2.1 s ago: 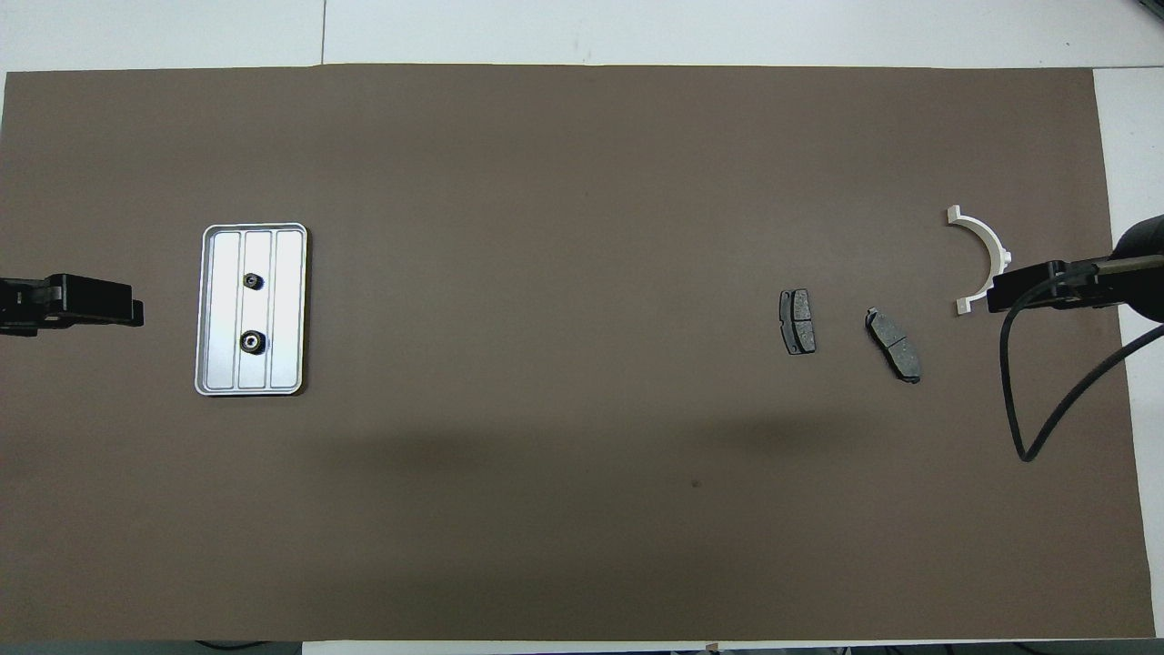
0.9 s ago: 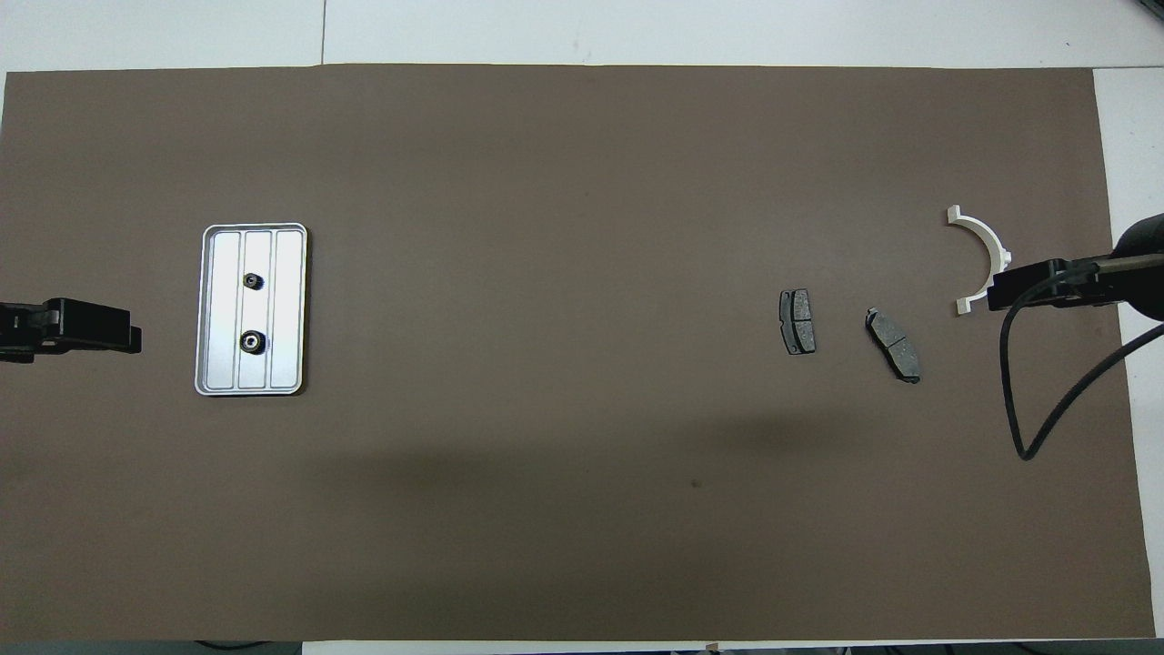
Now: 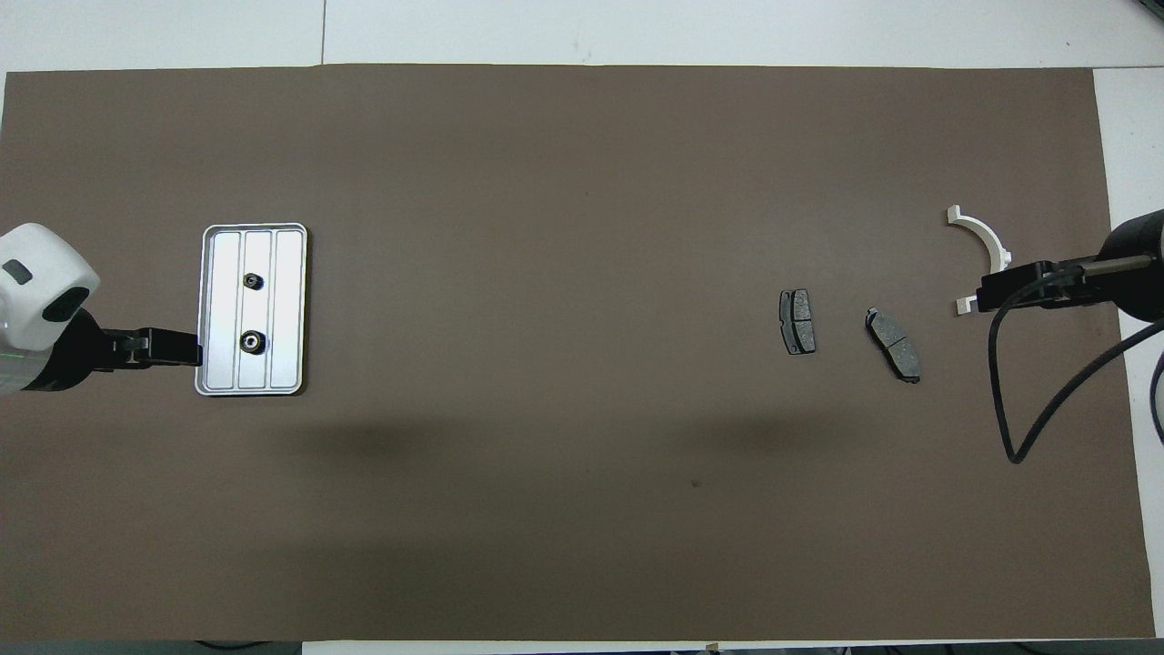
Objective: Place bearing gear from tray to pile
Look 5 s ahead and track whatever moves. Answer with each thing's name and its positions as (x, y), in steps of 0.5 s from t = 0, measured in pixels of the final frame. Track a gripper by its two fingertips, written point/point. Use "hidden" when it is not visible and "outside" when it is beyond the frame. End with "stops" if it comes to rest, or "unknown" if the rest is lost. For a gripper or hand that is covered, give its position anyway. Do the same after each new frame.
larger black bearing gear: (253, 342) (253, 342) (253, 342) (253, 342) (253, 342) (253, 342) (254, 340) (251, 324) (234, 287) hidden hidden
robot's left gripper: (191, 353)/(107, 360) (242, 335)/(176, 340) (269, 325)/(209, 328) (277, 330)/(219, 333) (278, 336)/(220, 340) (281, 344)/(225, 347) (281, 346)/(226, 349) (264, 335)/(241, 336) (243, 297)/(218, 298) (346, 293)/(320, 297) (527, 330)/(501, 335)

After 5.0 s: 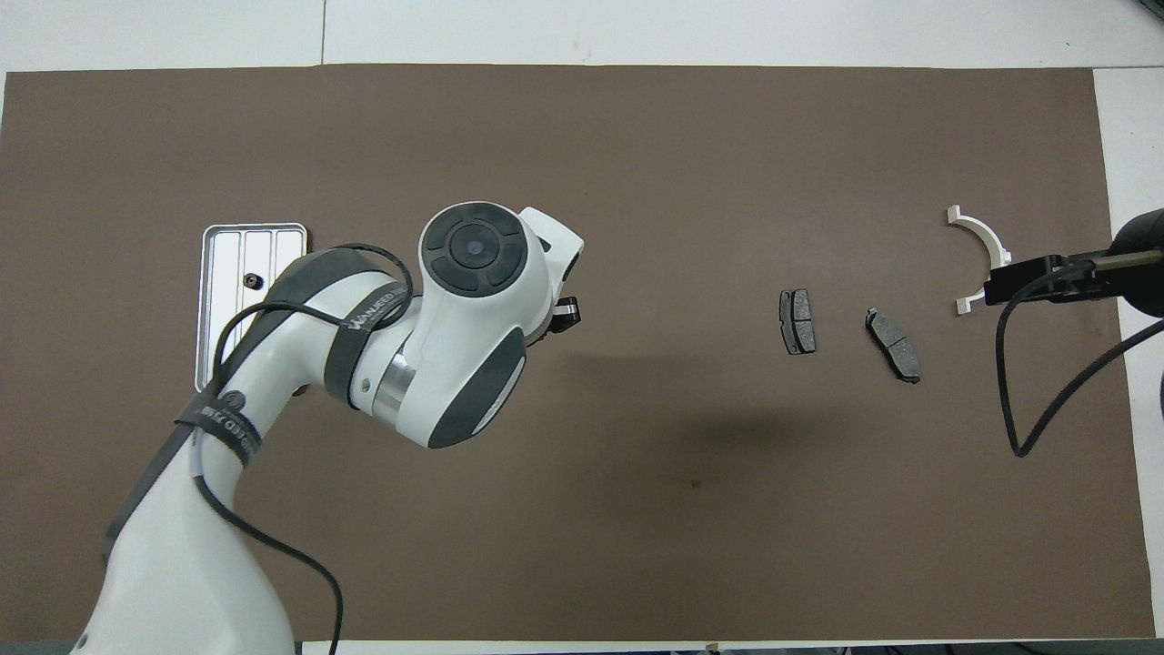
robot's left gripper: (534, 329)/(509, 334) (560, 313)/(537, 319) (560, 328)/(538, 332) (565, 323)/(522, 331) (476, 252)/(407, 267) (223, 228)/(147, 231) (251, 261)/(185, 261) (263, 269)/(198, 270) (272, 273)/(210, 277) (277, 277)/(216, 279) (261, 273)/(243, 273)
robot's right gripper: (1089, 287)/(991, 293) (1083, 287)/(986, 293) (1082, 288)/(985, 294) (1082, 287)/(984, 294) (1077, 287)/(980, 293) (980, 316)/(887, 315) (836, 341)/(751, 325) (686, 366)/(617, 337) (616, 361)/(553, 329) (579, 357)/(522, 327) (580, 346)/(524, 317)

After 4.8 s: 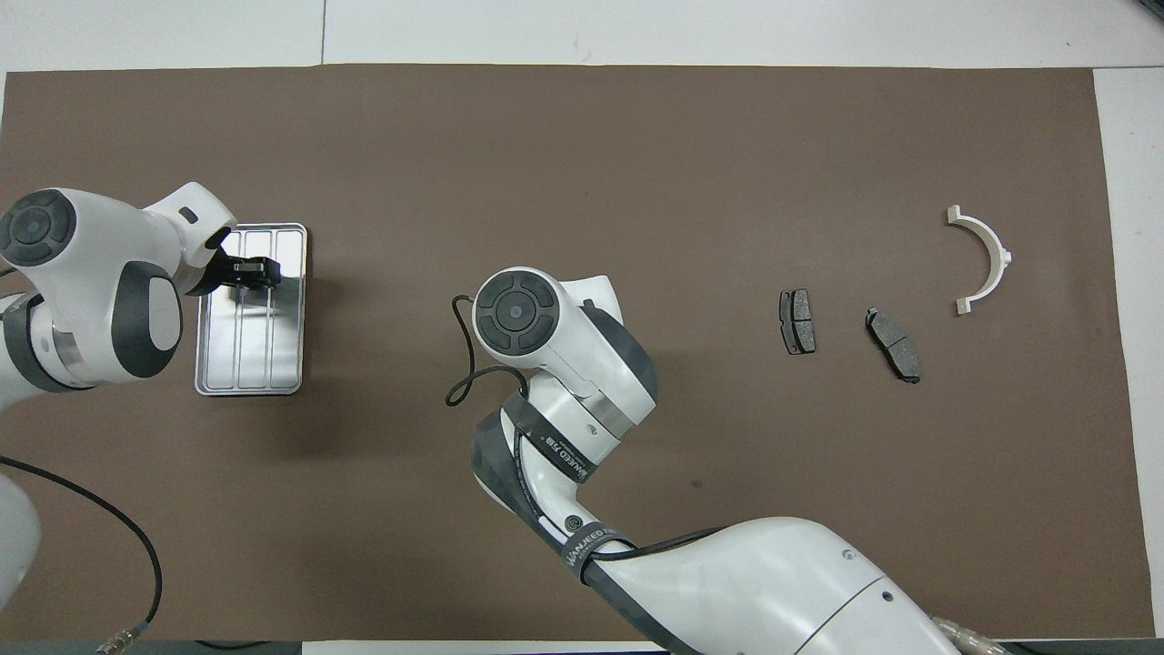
smaller black bearing gear: (253, 280) (253, 270) (233, 189) (254, 182) (288, 182) (311, 190) (374, 215) hidden hidden hidden hidden
robot's left gripper: (269, 275)/(229, 276) (258, 268)/(242, 269) (234, 185)/(220, 193) (255, 176)/(242, 187) (299, 170)/(289, 183) (300, 175)/(290, 188) (375, 219)/(362, 228) (477, 261)/(461, 271) (527, 292)/(511, 300) stops
robot's right gripper: (580, 352)/(524, 323) (580, 341)/(524, 312) (574, 338)/(524, 312) (571, 338)/(526, 315) (557, 331)/(535, 320) (568, 326)/(547, 315) (707, 250)/(680, 246) (860, 216)/(831, 220) (898, 217)/(872, 223) (905, 235)/(880, 240) (900, 240)/(877, 244)

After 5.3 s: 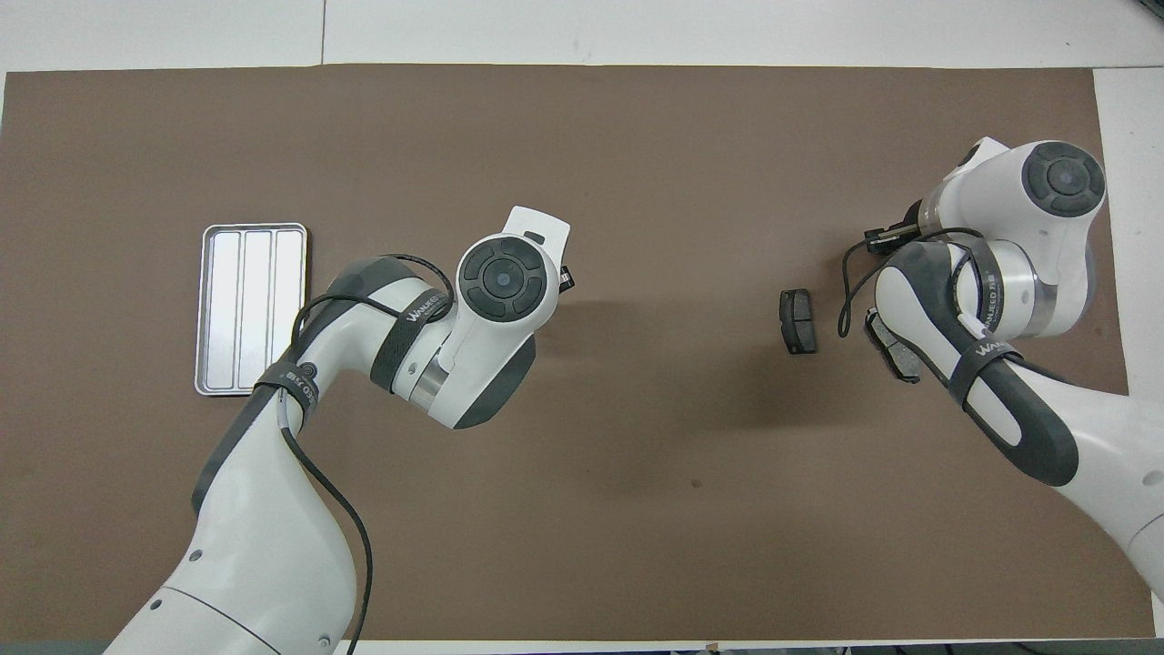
robot's left gripper: (531, 296)/(516, 303) (538, 295)/(523, 302) (555, 295)/(540, 302) (568, 293)/(553, 299) (584, 285)/(538, 305) (541, 223)/(481, 249) (303, 153)/(227, 173) (192, 171)/(114, 179) (170, 181)/(86, 189) (128, 260)/(35, 270) (108, 282)/(11, 290)
robot's right gripper: (900, 239)/(876, 244) (912, 234)/(855, 245) (907, 220)/(843, 235) (920, 219)/(849, 236) (908, 223)/(833, 240) (868, 236)/(792, 245) (789, 269)/(713, 265) (718, 295)/(644, 282) (656, 308)/(586, 289) (593, 314)/(530, 295) (577, 314)/(520, 298)

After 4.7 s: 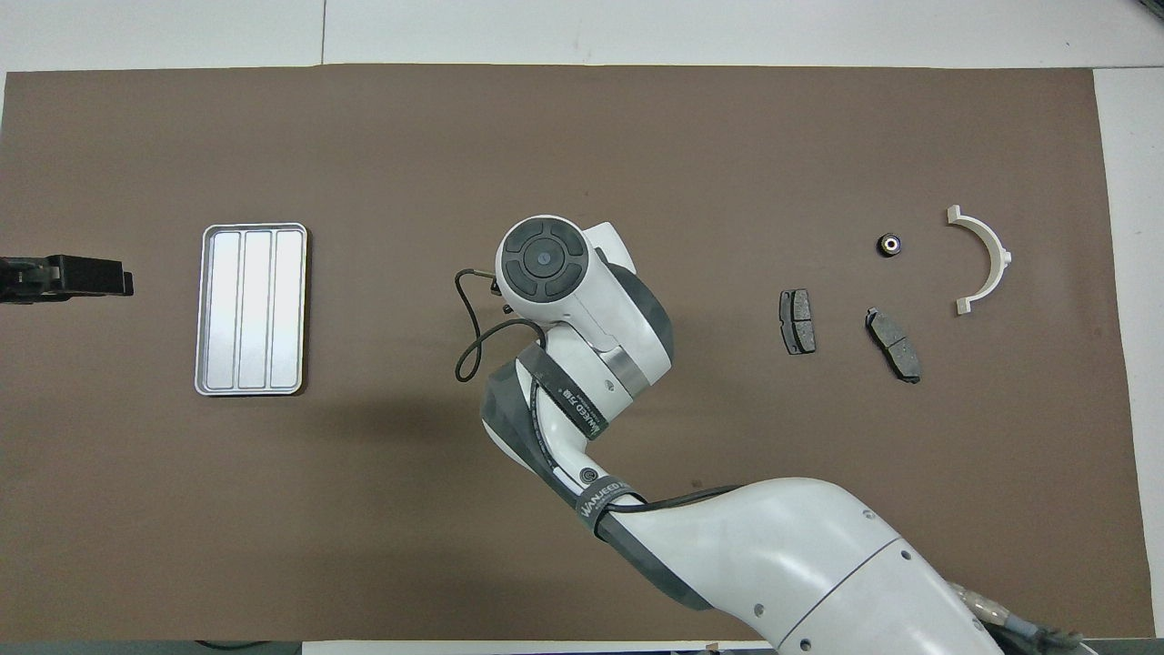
robot's right gripper: (585, 314)/(524, 295) (581, 311)/(526, 295) (593, 318)/(540, 301) (591, 319)/(545, 304) (575, 312)/(561, 307) (581, 309)/(566, 304) (618, 280)/(602, 276) (726, 242)/(707, 241) (823, 209)/(804, 212) (836, 215)/(820, 218) (825, 219)/(810, 223)

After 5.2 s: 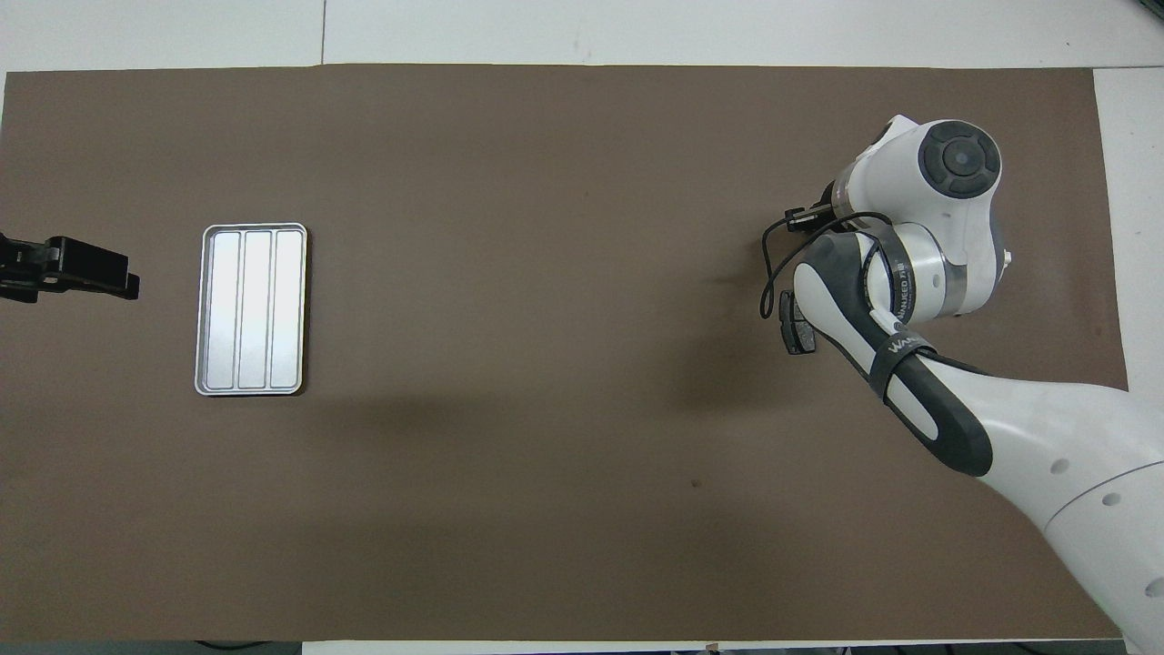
robot's right gripper: (819, 219)/(804, 222) (817, 219)/(802, 222) (819, 218)/(799, 222) (839, 213)/(780, 225) (842, 208)/(781, 221) (854, 202)/(792, 213) (885, 186)/(820, 196) (949, 207)/(871, 218) (1045, 272)/(946, 285) (1070, 326)/(966, 338) (1057, 316)/(958, 326)

